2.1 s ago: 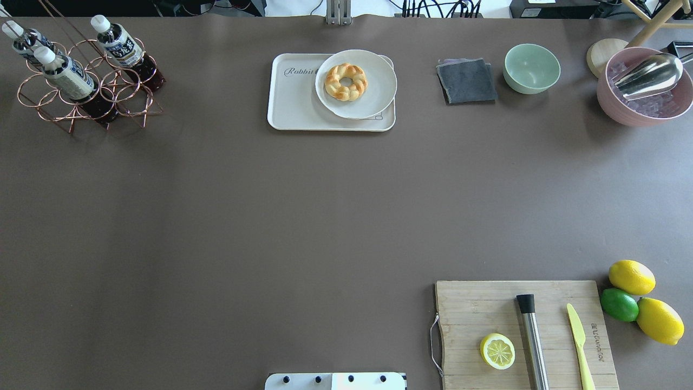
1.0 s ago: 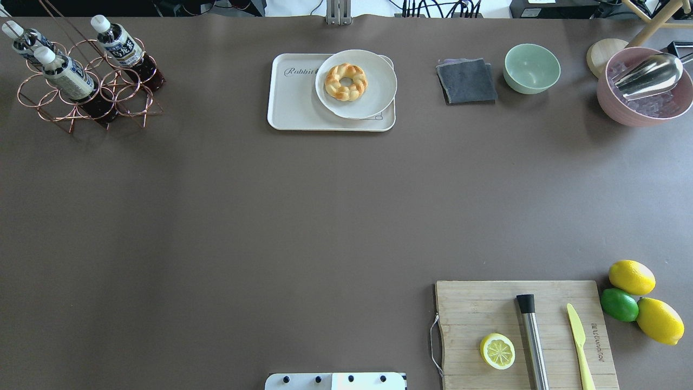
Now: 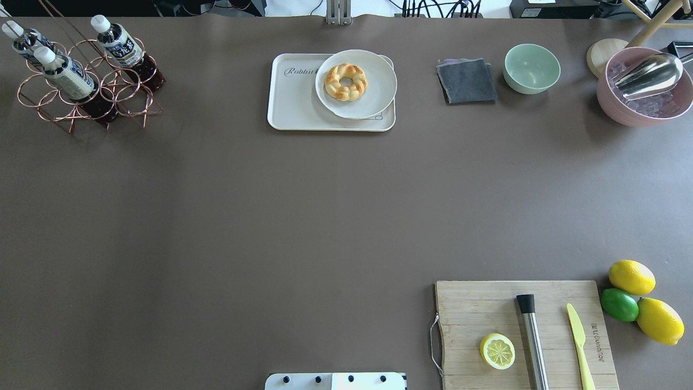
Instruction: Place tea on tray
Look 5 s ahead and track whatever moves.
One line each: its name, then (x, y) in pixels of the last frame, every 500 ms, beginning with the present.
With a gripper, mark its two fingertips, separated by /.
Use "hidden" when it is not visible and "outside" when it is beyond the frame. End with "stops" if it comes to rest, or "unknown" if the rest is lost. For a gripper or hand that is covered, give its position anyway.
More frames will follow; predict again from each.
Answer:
robot's left gripper: outside outside outside outside outside outside outside/(2, 72) outside/(25, 50) (37, 56)/(78, 63) (42, 60)/(82, 67) (23, 49)/(64, 56)

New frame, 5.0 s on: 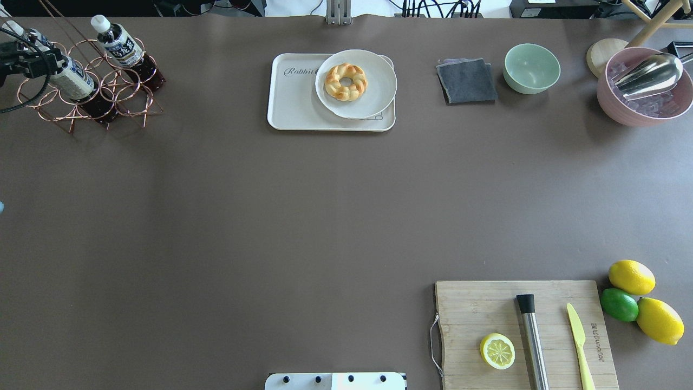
dark tea bottle with white cap: (78, 87) (78, 87) (78, 87) (78, 86) (79, 86) (72, 77) (59, 61) (46, 45) (97, 48) (198, 86) (300, 157)
robot's left gripper: (24, 49)/(65, 57) (24, 49)/(63, 56) (30, 51)/(66, 57) (38, 50)/(64, 55) (45, 50)/(60, 53) (27, 32)/(42, 35) outside outside outside (253, 81)/(267, 91) (315, 149)/(329, 159)

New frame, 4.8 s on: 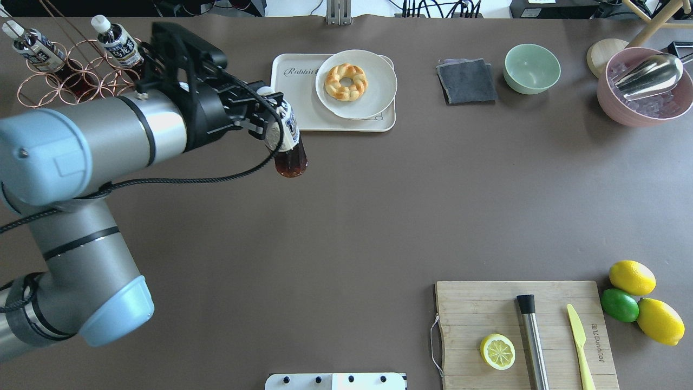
dark tea bottle with white cap: (283, 133) (328, 195) (338, 199) (335, 196) (331, 196) (326, 197) stops
robot's left gripper: (304, 136)/(319, 146) (327, 170)/(342, 180) (333, 174)/(347, 183) (331, 171)/(345, 181) (327, 170)/(341, 180) (316, 163)/(349, 189) (316, 151)/(358, 181) (256, 123)/(295, 145) (105, 85)/(138, 98) outside/(1, 98) outside
robot's right gripper: outside outside outside outside outside outside outside outside outside (678, 117)/outside (530, 108)/(562, 88)

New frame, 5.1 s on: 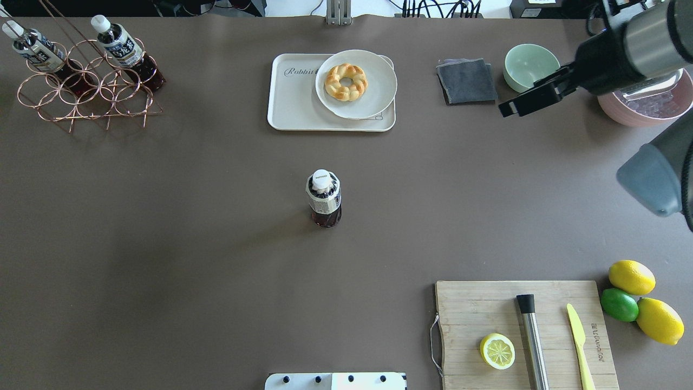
robot's right gripper: (495, 114)/(526, 94) (390, 164)/(422, 139) (363, 184)/(396, 157) (340, 197)/(375, 168) (307, 210)/(345, 181) (306, 199)/(346, 172) (300, 196)/(337, 171) (304, 189)/(340, 165) (306, 187)/(340, 166) (305, 186)/(338, 165) (309, 181)/(328, 169)

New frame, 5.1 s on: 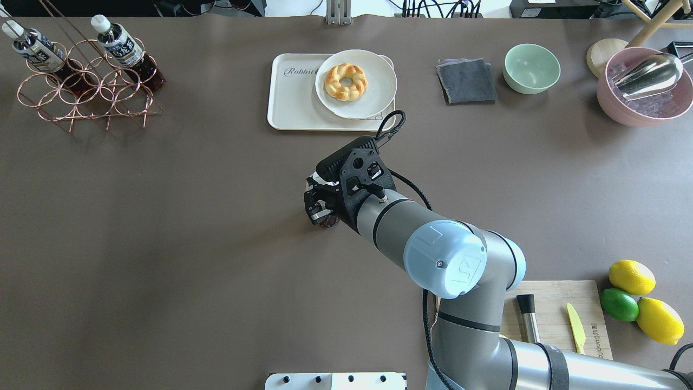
dark tea bottle with white cap: (323, 196) (313, 190) (289, 143) (283, 107) (281, 75) (281, 64) (283, 69) (285, 72) stops
robot's right gripper: (310, 180)/(326, 169) (297, 166)/(313, 157) (275, 111)/(293, 103) (248, 40)/(265, 35) (254, 24)/(270, 21) (263, 29)/(279, 25) (266, 34)/(282, 31) (268, 37)/(283, 34) (263, 39)/(290, 33) (251, 28)/(294, 19) (263, 4)/outside

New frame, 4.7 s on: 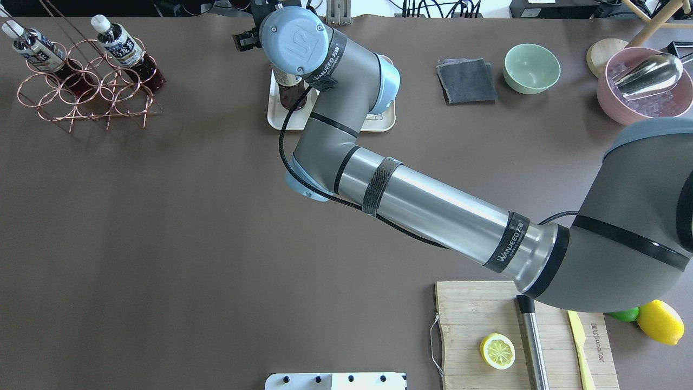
robot's right gripper: (250, 15)/(294, 7) (300, 5)/outside (494, 33)/(538, 32) (676, 123)/outside outside outside outside stops

